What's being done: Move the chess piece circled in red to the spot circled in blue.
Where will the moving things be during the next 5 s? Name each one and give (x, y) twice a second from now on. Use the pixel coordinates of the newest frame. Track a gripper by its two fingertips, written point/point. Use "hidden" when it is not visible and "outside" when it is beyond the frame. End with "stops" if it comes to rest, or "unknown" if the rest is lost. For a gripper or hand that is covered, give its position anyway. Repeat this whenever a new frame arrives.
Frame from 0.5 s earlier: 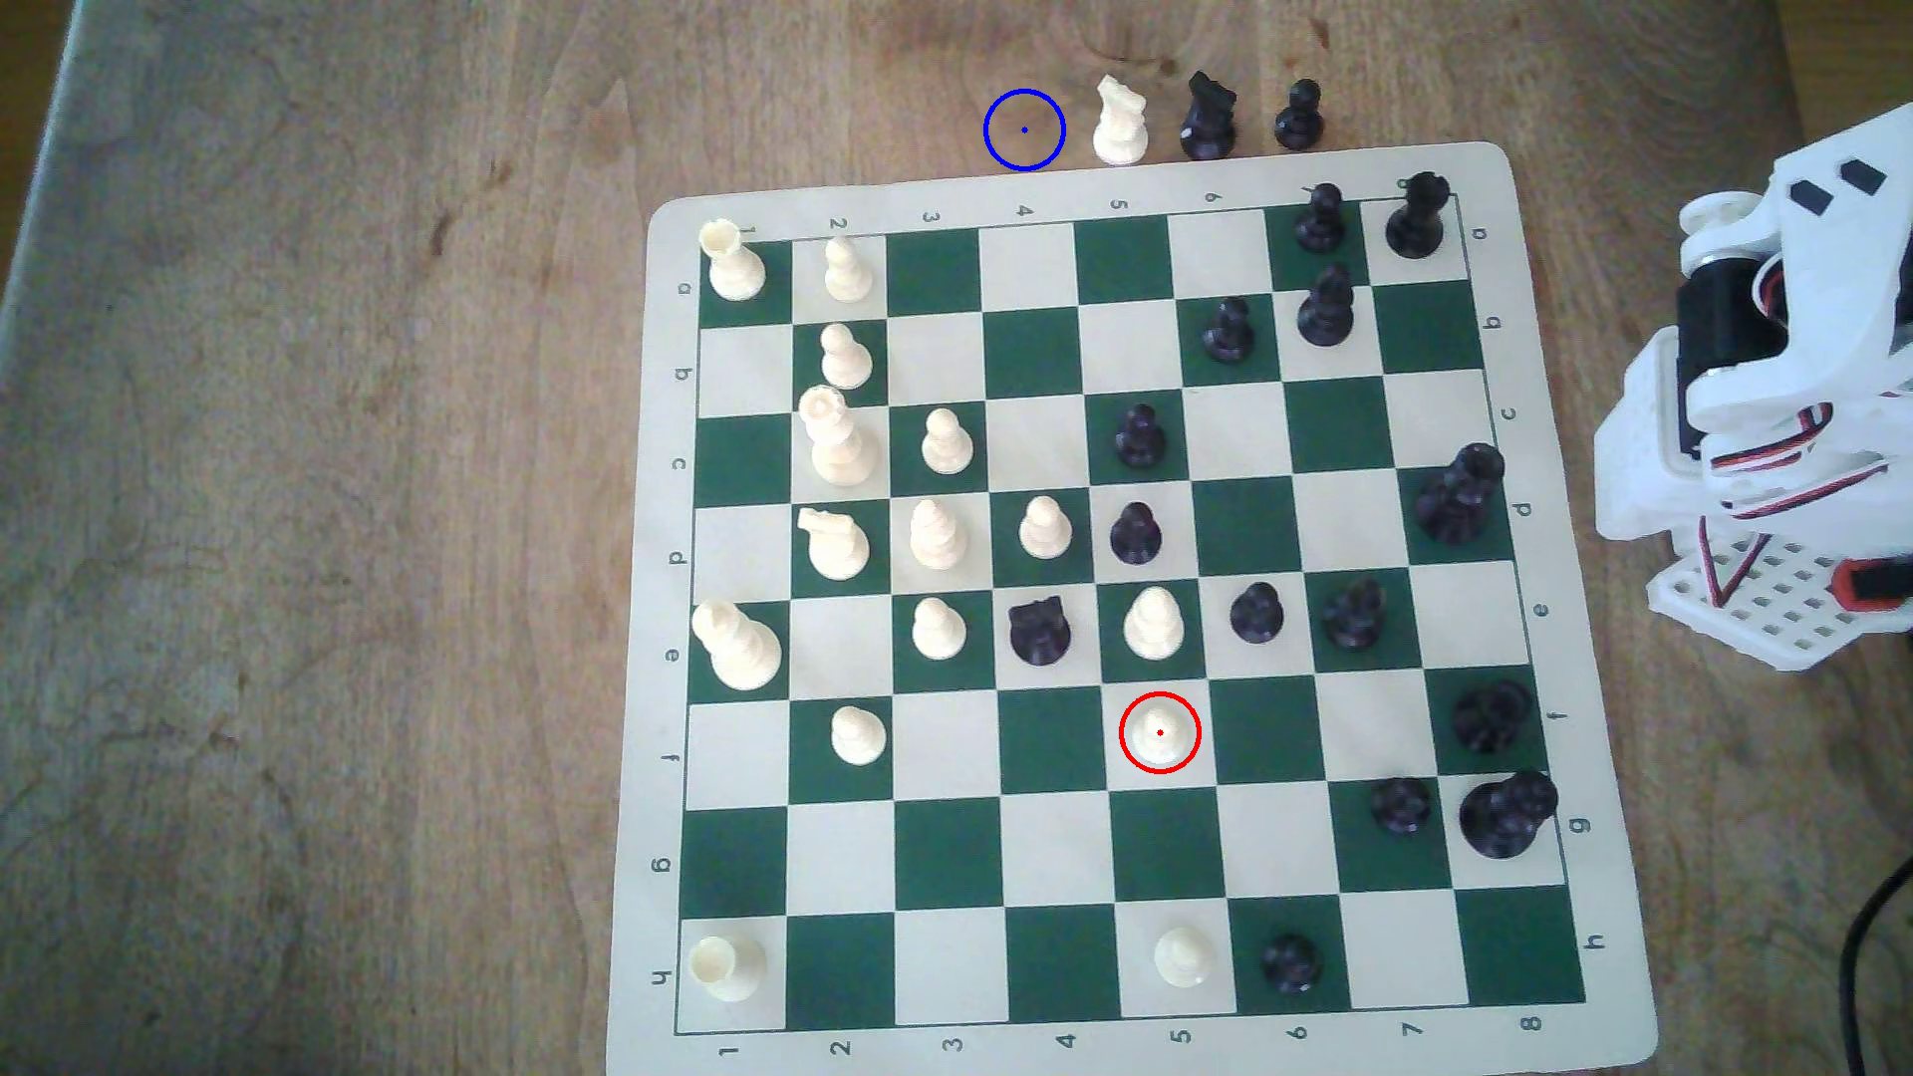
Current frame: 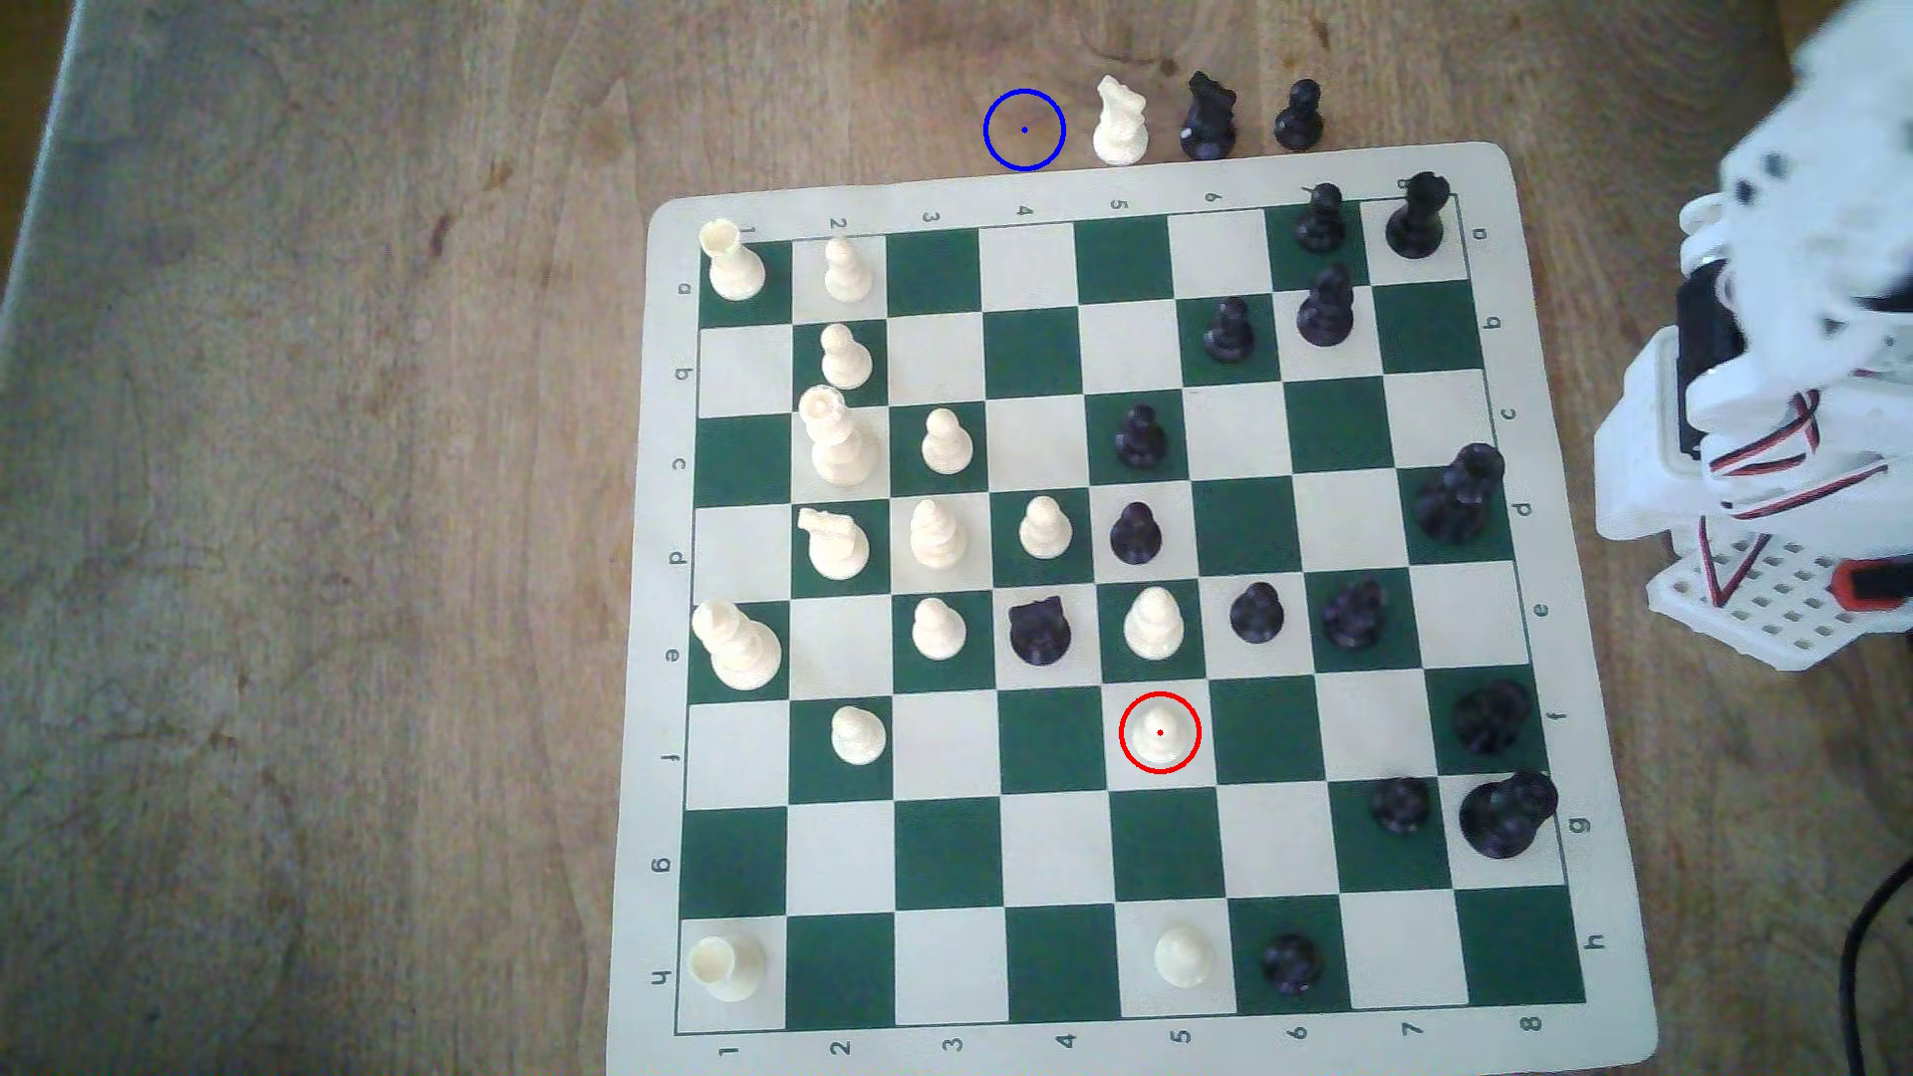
gripper: outside (1212, 172)/(1212, 172) (1187, 492)/(1187, 492) (1291, 682)/(1283, 665) (1289, 723)/(1271, 686) (1257, 745)/(1238, 706) (1188, 762)/(1167, 718) (1160, 751)/(1141, 708) (1140, 771)/(1123, 737) stops

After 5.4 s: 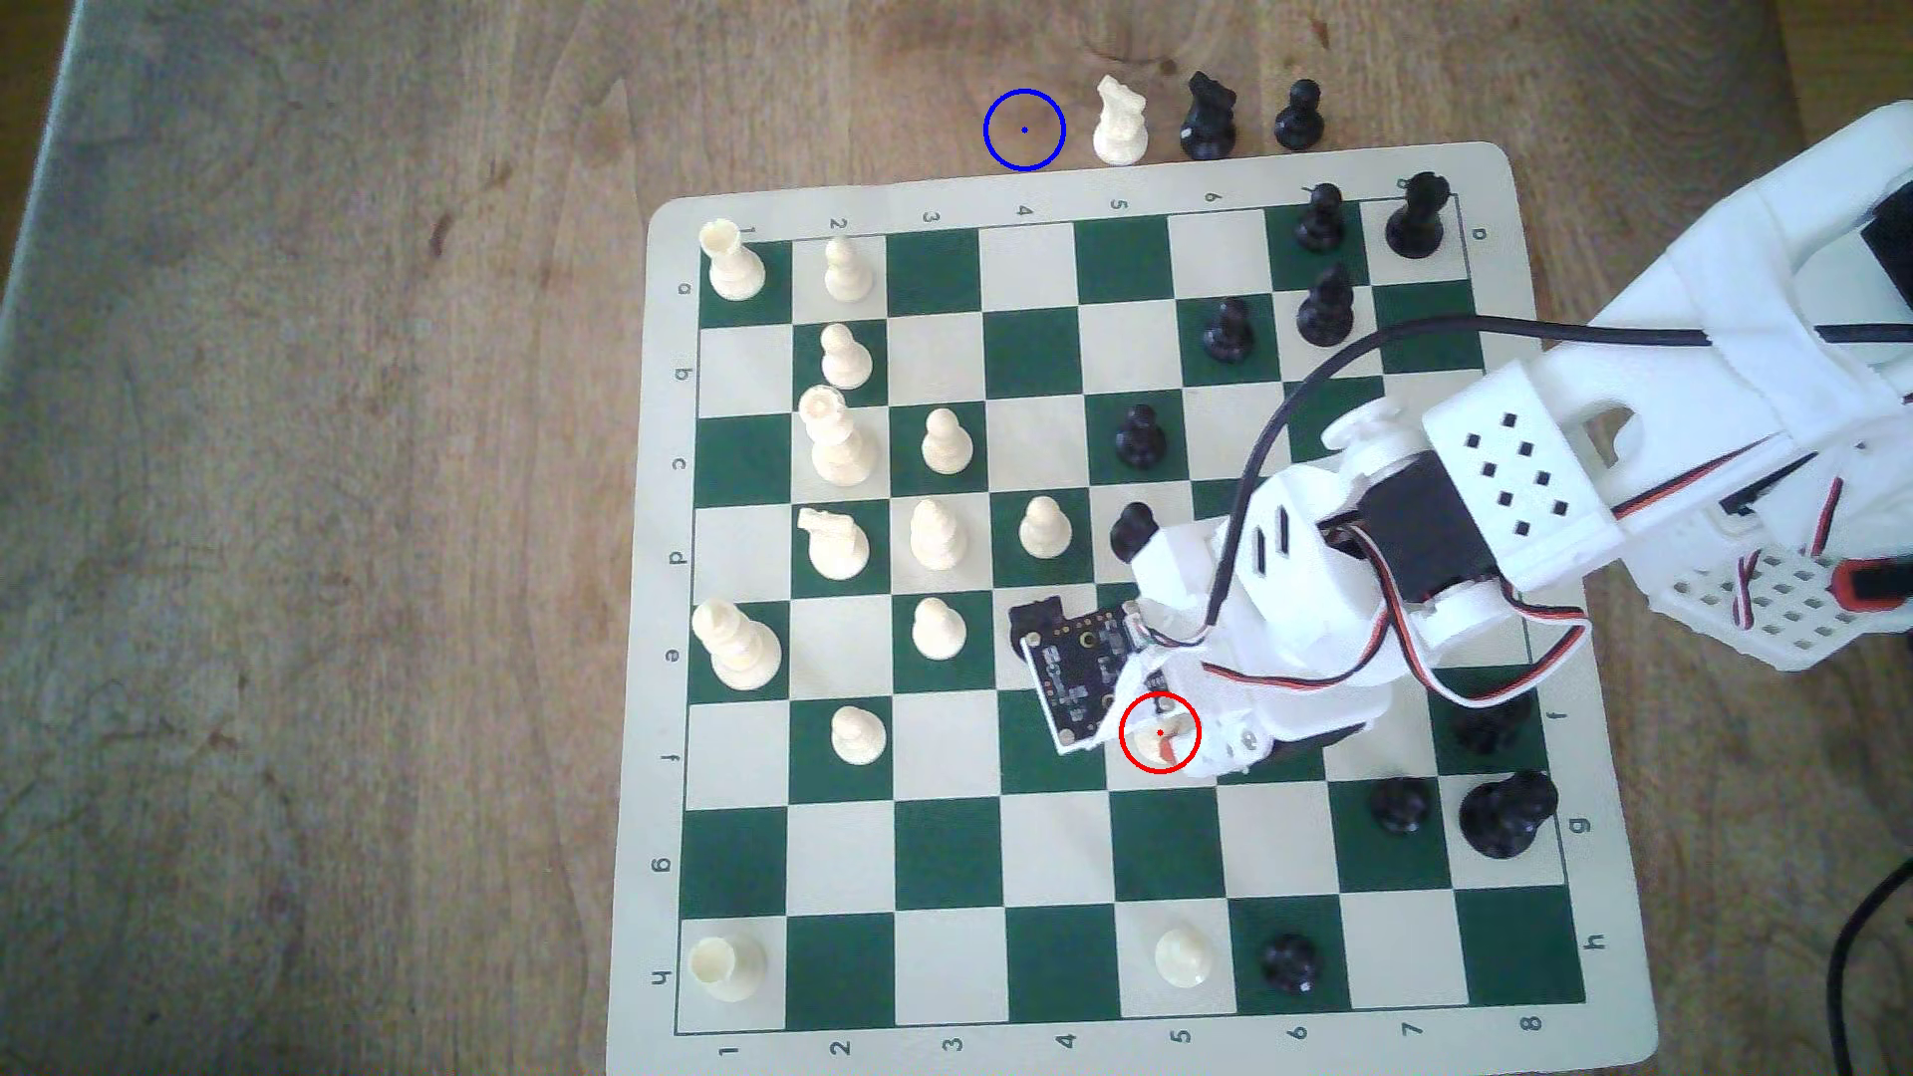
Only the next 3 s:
white pawn: (1154, 729) (1037, 547) (1067, 275) (1060, 187) (1045, 133) (1024, 131) (1021, 129)
gripper: (1161, 764)/(1153, 749) (1043, 582)/(1039, 564) (1062, 293)/(1064, 276) (1066, 184)/(1071, 168) (1020, 139)/(1026, 126) (1000, 133)/(1006, 120) (999, 145)/(1004, 132)

